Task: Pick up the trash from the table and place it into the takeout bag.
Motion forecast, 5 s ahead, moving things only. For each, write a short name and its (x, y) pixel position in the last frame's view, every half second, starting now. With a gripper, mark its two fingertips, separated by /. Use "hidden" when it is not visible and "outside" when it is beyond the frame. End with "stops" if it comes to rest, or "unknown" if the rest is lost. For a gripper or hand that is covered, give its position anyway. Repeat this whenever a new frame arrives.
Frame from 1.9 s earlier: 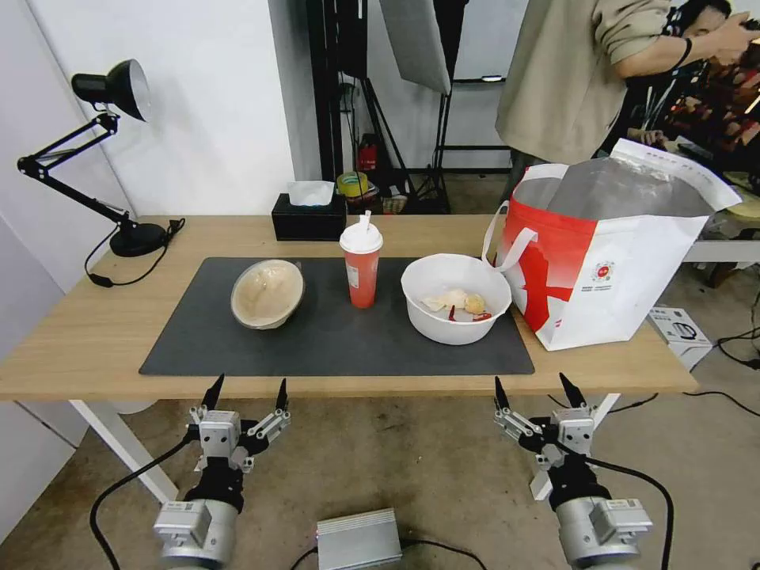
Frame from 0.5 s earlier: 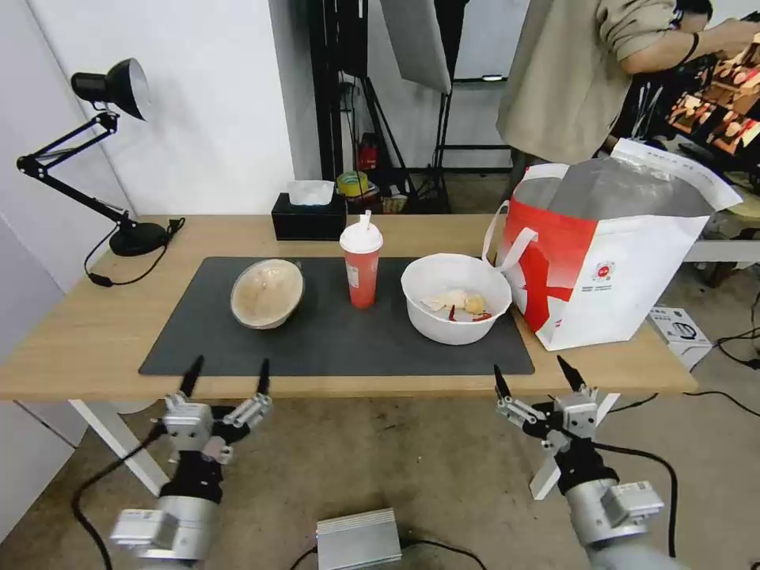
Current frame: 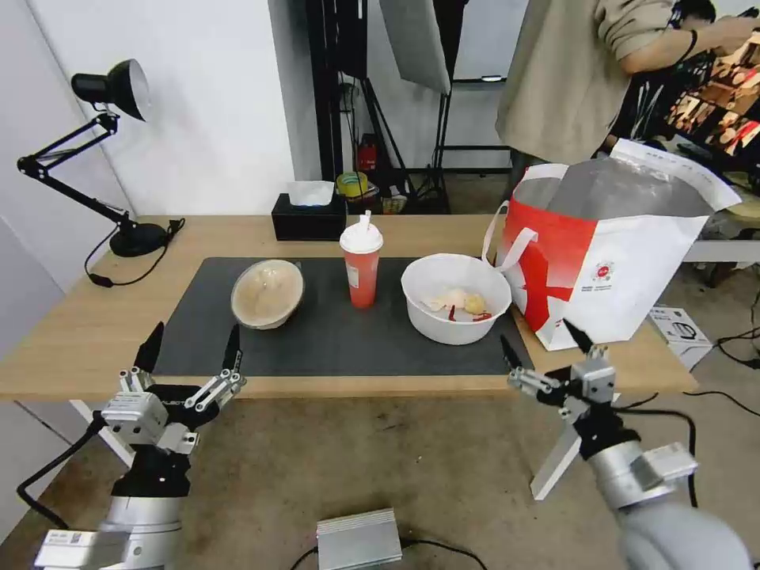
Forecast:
robot's left gripper: (159, 329)/(237, 330) (172, 335)/(248, 339) (195, 346)/(268, 353) (199, 348)/(271, 354) (203, 350)/(273, 356) (206, 350)/(274, 356) stops
robot's right gripper: (567, 317)/(504, 334) (557, 282)/(495, 310) (525, 277)/(472, 314) (498, 292)/(456, 335) (469, 296)/(434, 339) (462, 293)/(430, 333) (463, 283)/(432, 321) (463, 287)/(433, 324) (460, 295)/(431, 333) (462, 303)/(435, 340) (457, 308)/(431, 345)

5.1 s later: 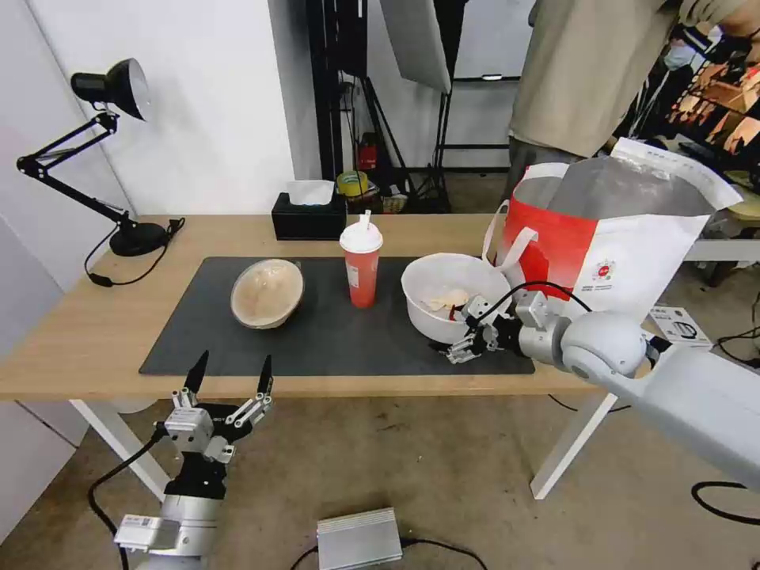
white plastic bowl with food scraps: (456, 298) (456, 297) (457, 296) (461, 295) (465, 295) (467, 294) (464, 291) (458, 291) (437, 295) (441, 261) (446, 227)
robot's right gripper: (456, 309)/(431, 345) (458, 307)/(433, 343) (455, 311)/(436, 338) (444, 322)/(439, 329) (439, 325)/(439, 325) (435, 322)/(435, 322) (428, 315)/(427, 316) (421, 320)/(421, 320) (400, 327)/(400, 328) (384, 318)/(384, 319) (392, 282)/(392, 282)

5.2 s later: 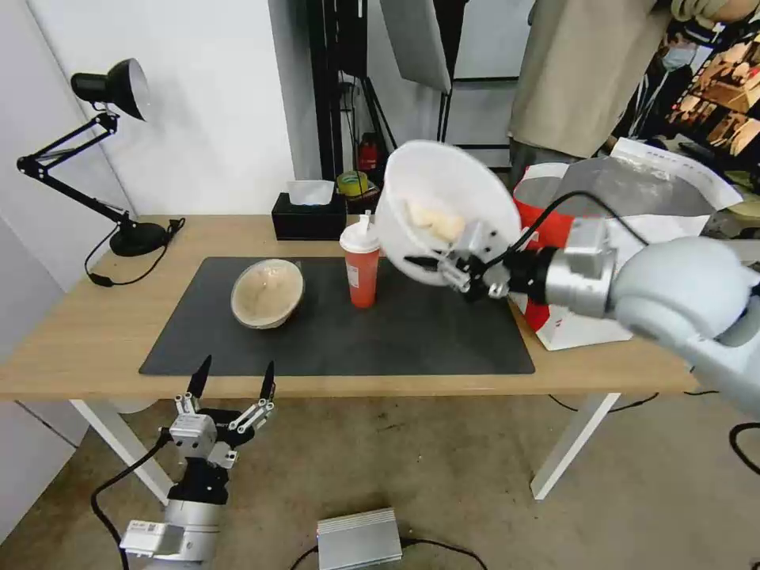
white plastic bowl with food scraps: (448, 214) (500, 181) (551, 147) (603, 114) (645, 115) (673, 115) (688, 125) (692, 128) (678, 129) (661, 136) (652, 140)
robot's left gripper: (208, 361)/(273, 366) (212, 356)/(276, 363) (215, 358)/(279, 365) (217, 356)/(281, 364) (223, 358)/(288, 367) (223, 360)/(289, 369) stops
robot's right gripper: (412, 254)/(412, 254) (456, 221)/(456, 221) (504, 188)/(504, 188) (544, 165)/(544, 165) (576, 167)/(576, 168) (600, 166)/(599, 166) (615, 169)/(615, 169) (622, 168)/(622, 168) (608, 165)/(608, 165) (592, 175)/(592, 175) (583, 179)/(583, 180)

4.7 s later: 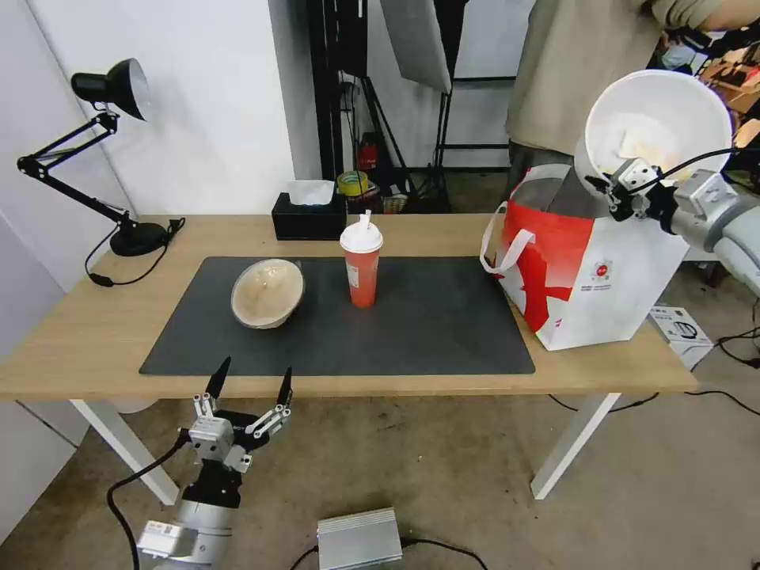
white plastic bowl with food scraps: (654, 140) (651, 139) (647, 133) (644, 125) (635, 134) (635, 139) hidden hidden hidden hidden hidden
robot's left gripper: (227, 362)/(291, 371) (228, 363)/(291, 372) (229, 365)/(291, 373) (228, 366)/(291, 374) (228, 367)/(291, 375) (229, 368)/(291, 376) (231, 368)/(293, 376) (230, 367)/(292, 376) (226, 364)/(289, 373) (221, 358)/(285, 367) (214, 346)/(280, 354)
robot's right gripper: (588, 177)/(588, 178) (582, 181)/(582, 181) (583, 167)/(583, 167) (579, 162)/(579, 162) (573, 171)/(573, 171) (575, 174)/(572, 177) (587, 161)/(562, 189) (593, 155)/(560, 191) (595, 148)/(559, 186) (606, 140)/(556, 184) (593, 146)/(537, 185)

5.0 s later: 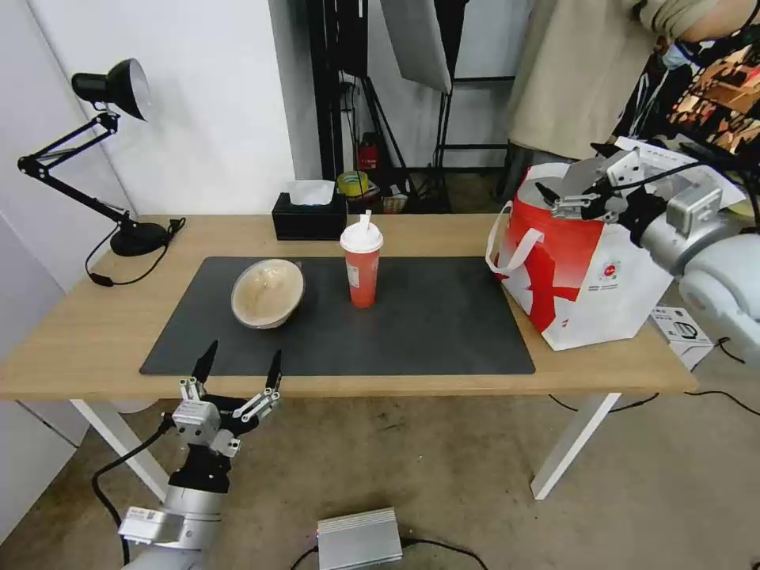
robot's left gripper: (214, 346)/(280, 354) (212, 345)/(277, 353) (204, 346)/(270, 352) (202, 346)/(269, 352) (202, 347)/(268, 352) (201, 346)/(267, 351) (200, 345)/(266, 350) (198, 346)/(265, 351) (197, 346)/(264, 351) stops
robot's right gripper: (593, 146)/(537, 185) (572, 182)/(516, 218) (558, 207)/(502, 237) (554, 230)/(496, 257) (554, 257)/(496, 281) (541, 278)/(483, 302) (534, 287)/(476, 313) (543, 301)/(483, 328) (545, 312)/(485, 337) (545, 314)/(485, 339) (532, 310)/(475, 337)

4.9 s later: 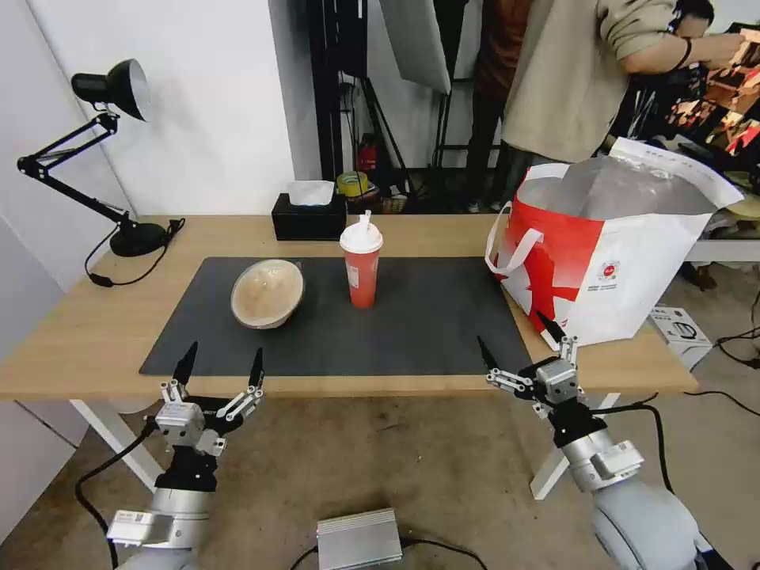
robot's left gripper: (194, 348)/(261, 353) (192, 351)/(260, 355) (190, 352)/(259, 356) (188, 354)/(258, 358) (189, 355)/(257, 359) (187, 356)/(255, 360) (180, 353)/(248, 355) stops
robot's right gripper: (538, 313)/(479, 339) (511, 308)/(458, 336) (477, 311)/(430, 341) (447, 288)/(403, 317) (415, 284)/(374, 310) (400, 283)/(362, 308) (396, 280)/(359, 303) (392, 277)/(355, 299) (392, 275)/(355, 297) stops

